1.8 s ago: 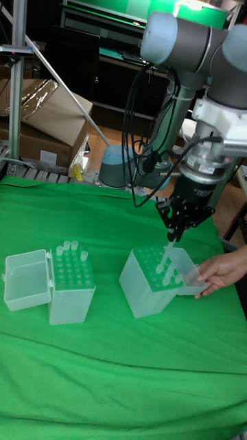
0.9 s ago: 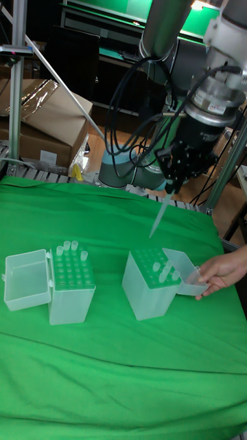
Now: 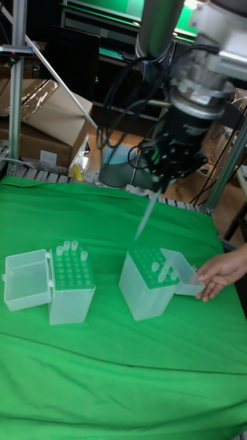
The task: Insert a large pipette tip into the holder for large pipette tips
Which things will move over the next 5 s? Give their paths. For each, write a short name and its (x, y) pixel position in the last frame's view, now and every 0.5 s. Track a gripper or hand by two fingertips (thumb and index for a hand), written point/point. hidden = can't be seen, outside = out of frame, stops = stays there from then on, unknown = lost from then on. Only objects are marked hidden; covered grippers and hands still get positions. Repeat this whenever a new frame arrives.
translucent pipette tip box with green rack: (157, 282) (157, 282) (157, 282) (147, 279) (136, 276) (132, 275) (133, 274) stops
large translucent pipette tip: (149, 213) (124, 224) (99, 234) (90, 233) (80, 233) (76, 234) (76, 235) (75, 236) stops
large translucent pipette tip: (159, 283) (159, 283) (159, 283) (151, 279) (143, 275) (140, 273) stops
large translucent pipette tip: (148, 285) (148, 285) (148, 285) (143, 284) (138, 283) (136, 282) (136, 281) stops
black two-finger gripper: (155, 192)/(163, 193) (129, 202)/(138, 203) (104, 212)/(113, 213) (94, 212)/(103, 212) (83, 211)/(92, 211) (78, 211)/(87, 212) (77, 212)/(86, 213) (75, 213)/(84, 214) stops
human hand: (199, 279)/(191, 282) (213, 278)/(209, 278) (228, 277)/(227, 274) (201, 267)/(197, 266) (174, 256)/(167, 257) (171, 255)/(163, 258) (183, 260)/(174, 264) (196, 266)/(186, 269) (193, 261)/(184, 264) (180, 250)/(173, 250) (160, 239)/(148, 242)

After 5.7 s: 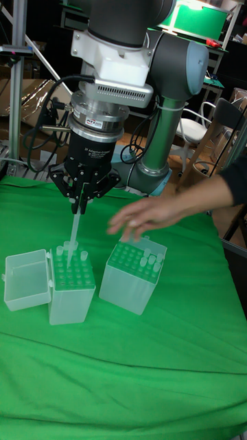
large translucent pipette tip: (74, 237) (74, 239) (74, 241) (72, 254) (69, 269) (68, 281) stops
black two-finger gripper: (74, 213)/(83, 214) (74, 215)/(83, 216) (74, 218)/(83, 218) (76, 221)/(86, 222) (77, 226)/(89, 226) (78, 229)/(91, 229) (62, 224)/(76, 224) (47, 220)/(61, 219) (31, 215)/(46, 213) (58, 218)/(74, 217) (86, 221)/(102, 220)
human hand: (130, 224)/(108, 232) (124, 229)/(105, 236) (116, 235)/(102, 242) outside outside outside outside outside outside outside outside

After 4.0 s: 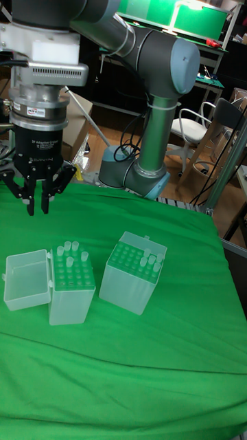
black two-finger gripper: (31, 215)/(46, 213) (58, 218)/(74, 217) (86, 221)/(102, 220) (112, 227)/(127, 225) (131, 229)/(144, 227) (145, 227)/(159, 225) (160, 225)/(173, 222) (158, 222)/(172, 220) (152, 230)/(164, 228) (147, 236)/(159, 235) (145, 240)/(157, 238)
human hand: outside outside outside outside outside outside outside outside outside (197, 256)/(188, 259) (165, 250)/(159, 253)

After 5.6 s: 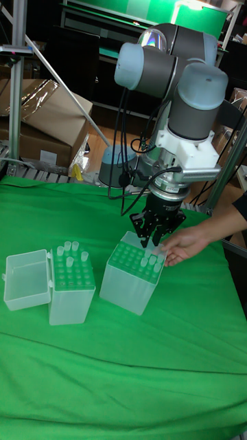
translucent pipette tip box with green rack: (134, 273) (134, 271) (134, 270) (134, 269) (135, 268) (136, 267) (136, 268) (137, 270) stops
large translucent pipette tip: (141, 271) (142, 270) (142, 269) (143, 266) (146, 258) (149, 250) (152, 238) (156, 219) (158, 204) (151, 204) (132, 212)
large translucent pipette tip: (137, 281) (138, 279) (138, 278) (139, 277) (139, 276) (139, 275) (140, 275) (141, 278) (141, 280) stops
black two-finger gripper: (144, 247)/(156, 246) (145, 249)/(155, 248) (145, 250)/(153, 249) (146, 250)/(153, 249) (149, 242)/(157, 242) (153, 234)/(160, 234) (156, 222)/(164, 222) (161, 201)/(169, 201) (163, 184)/(171, 185) (156, 184)/(164, 184) (136, 191)/(145, 192)
human hand: (161, 249)/(154, 252) (161, 247)/(155, 251) (162, 246)/(156, 250) (162, 244)/(157, 249) (163, 244)/(157, 249) (164, 243)/(156, 248) (164, 244)/(156, 248) (165, 245)/(157, 250) stops

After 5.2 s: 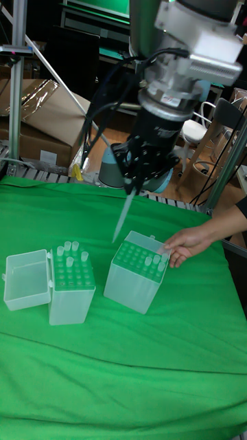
translucent pipette tip box with green rack: (138, 271) (138, 271) (138, 271) (138, 271) (138, 271) (138, 271) (139, 277) (142, 285) (143, 289) (144, 292) (142, 291)
large translucent pipette tip: (124, 215) (106, 231) (98, 238) (94, 244) (89, 249) (87, 254) (83, 267) (77, 288) (76, 292) stops
large translucent pipette tip: (141, 280) (141, 280) (141, 280) (141, 280) (141, 280) (141, 280) (141, 285) (140, 294) (137, 296) (134, 297) (134, 298)
black two-finger gripper: (129, 194)/(137, 195) (110, 210)/(118, 210) (102, 218)/(111, 218) (97, 224)/(106, 223) (92, 230)/(101, 229) (90, 234)/(99, 233) (90, 239)/(100, 238) (91, 244)/(102, 243) (106, 250)/(116, 249) (124, 256)/(135, 255) (119, 256)/(131, 254)
human hand: (165, 247)/(158, 251) (164, 247)/(158, 251) (164, 247)/(157, 251) (163, 247)/(156, 250) (162, 246)/(155, 250) (162, 247)/(155, 250) (169, 256)/(160, 258) (180, 272)/(169, 269) (183, 279)/(172, 278) (185, 285)/(172, 287) (178, 278)/(166, 280)

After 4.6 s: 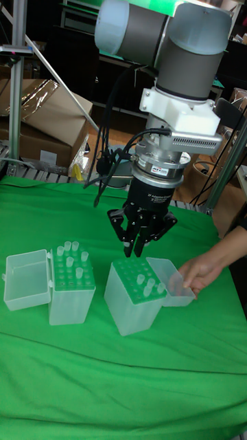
translucent pipette tip box with green rack: (144, 293) (142, 291) (140, 289) (141, 289) (142, 289) (143, 290) (142, 288) (142, 282) (143, 278) (141, 277) (139, 276)
large translucent pipette tip: (134, 298) (135, 298) (136, 298) (136, 298) (137, 298) (138, 298) (138, 296) (138, 290) (139, 285) (142, 266) (144, 247)
black two-finger gripper: (128, 257)/(138, 257) (116, 256)/(130, 253) (111, 255)/(127, 251) (115, 255)/(131, 250) (122, 257)/(138, 253) (142, 272)/(157, 268) (142, 272)/(157, 268) (142, 272)/(154, 269) (141, 272)/(152, 270) (146, 253)/(155, 251) (150, 234)/(159, 233)
human hand: (185, 286)/(173, 289) (177, 276)/(164, 277) (172, 269)/(160, 270) (173, 269)/(160, 270) (173, 269)/(160, 270) (175, 269)/(162, 270) (175, 268)/(163, 268) (176, 264)/(164, 264) (177, 261)/(165, 260) (175, 262)/(163, 262) (173, 264)/(162, 264)

